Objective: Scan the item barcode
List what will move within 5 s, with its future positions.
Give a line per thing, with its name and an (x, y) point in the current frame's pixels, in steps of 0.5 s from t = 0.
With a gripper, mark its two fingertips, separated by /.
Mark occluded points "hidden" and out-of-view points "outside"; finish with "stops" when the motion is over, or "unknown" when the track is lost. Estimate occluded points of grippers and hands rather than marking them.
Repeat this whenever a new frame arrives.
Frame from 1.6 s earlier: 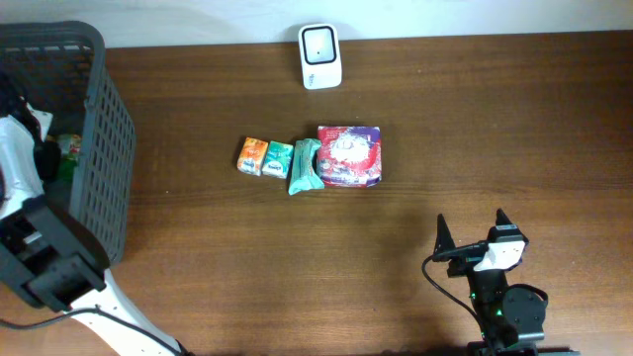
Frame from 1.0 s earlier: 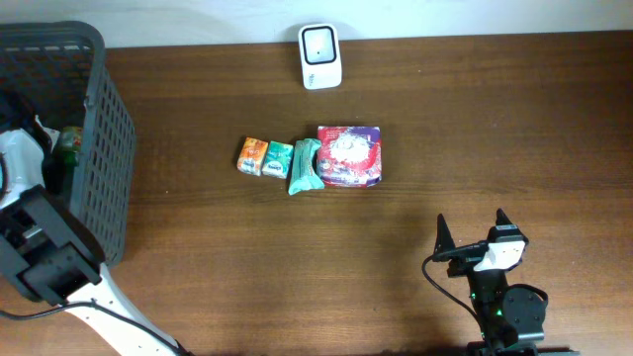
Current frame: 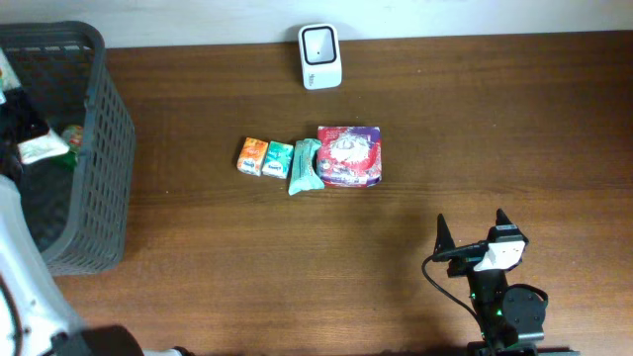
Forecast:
white tube with gold cap: (23, 108) (135, 93) (216, 106) (228, 141) (236, 151) stops
robot's left gripper: (22, 109)/(23, 109) (131, 80)/(131, 80) (219, 107)/(219, 107) (229, 149)/(229, 149) (228, 148)/(236, 147) (179, 62)/(226, 58) (8, 69)/(70, 40) outside/(25, 96) (18, 151)/(71, 138) (18, 147)/(72, 136) (41, 148)/(89, 147)

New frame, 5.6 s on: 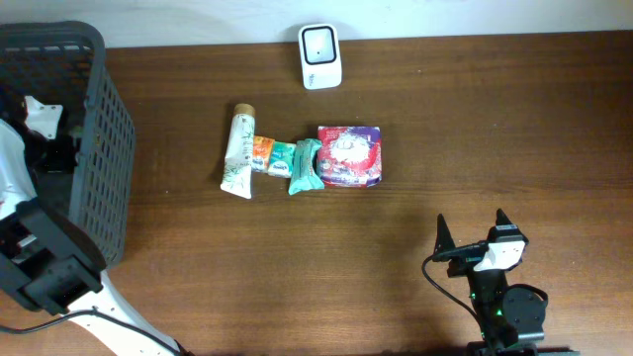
jar with green lid: (69, 146) hidden hidden (71, 147) (71, 147) hidden hidden hidden hidden (57, 84) (161, 54)
robot's left gripper: (46, 166)/(93, 165) (59, 170)/(104, 172) (66, 164)/(107, 167) (59, 152)/(98, 136) (56, 159)/(98, 143) (73, 166)/(114, 158) (64, 142)/(106, 142) (80, 159)/(107, 158) (65, 151)/(94, 146) (16, 90)/(52, 83) (167, 55)/(196, 59)

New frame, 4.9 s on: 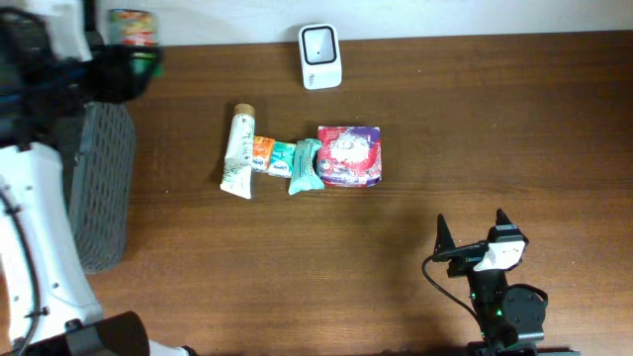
jar with green lid: (135, 43) (265, 100) (276, 127) (287, 154) stops
robot's left gripper: (133, 52)/(162, 54) (246, 105)/(275, 111) (275, 145)/(303, 150) (247, 115)/(292, 120) (195, 101)/(254, 112) (81, 185)/(144, 157) stops
robot's right gripper: (443, 216)/(494, 211) (443, 216)/(494, 211) (443, 216)/(494, 211) (443, 216)/(494, 211) (443, 216)/(494, 211) (441, 216)/(492, 210) (418, 263)/(458, 214) (442, 205)/(499, 161) (385, 150)/(402, 121) (375, 137)/(422, 137) (421, 120)/(467, 125)

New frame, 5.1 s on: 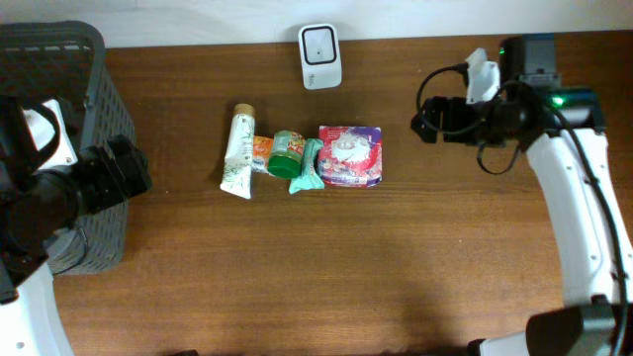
red and purple soft pack: (350, 156) (350, 156) (350, 156) (350, 156) (349, 156) (371, 155) (380, 156) (377, 157) (361, 158) (378, 139) (437, 138)
robot's right gripper: (412, 124)/(455, 128) (377, 149)/(408, 157) (380, 147)/(414, 153) (368, 161)/(394, 168) (368, 171)/(371, 172) (406, 143)/(406, 143) (422, 135)/(450, 138) (383, 157)/(401, 161) (358, 173)/(376, 174) (390, 154)/(390, 154) (449, 151)/(450, 151)

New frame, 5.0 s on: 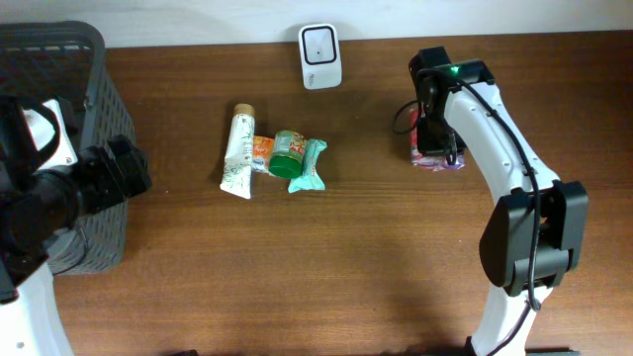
red and purple soft pack: (437, 138) (431, 149) (374, 155) (368, 150) (362, 138) (355, 126) (338, 100) (320, 72) (321, 73) (345, 88) (385, 112)
robot's right gripper: (449, 151)/(450, 151) (434, 160)/(446, 159) (336, 173)/(372, 165) (414, 123)/(449, 127) (383, 159)/(396, 164) (371, 153)/(371, 153) (378, 79)/(378, 79) (344, 84)/(344, 84) (344, 84)/(344, 84) (346, 87)/(346, 87) (351, 91)/(352, 91)

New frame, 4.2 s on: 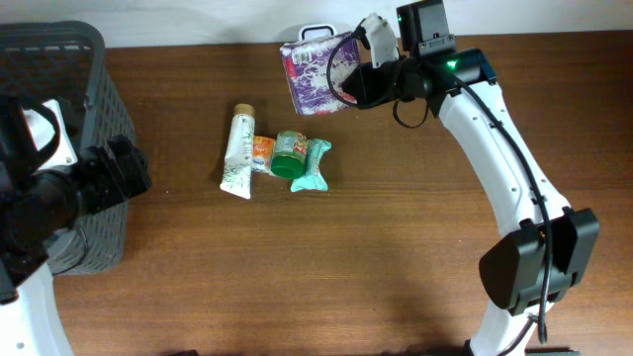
red and purple soft pack: (321, 73) (361, 98) (401, 122) (431, 146) (397, 137) (375, 129) (376, 127) (364, 102) (312, 33) (304, 38) (357, 23)
robot's right gripper: (345, 86)/(345, 85) (346, 87)/(346, 87) (373, 107)/(373, 107) (440, 152)/(440, 152) (354, 157)/(387, 153) (408, 107)/(446, 117) (387, 125)/(406, 140) (380, 103)/(380, 103) (323, 27)/(323, 27) (319, 53)/(319, 53) (358, 31)/(358, 31)

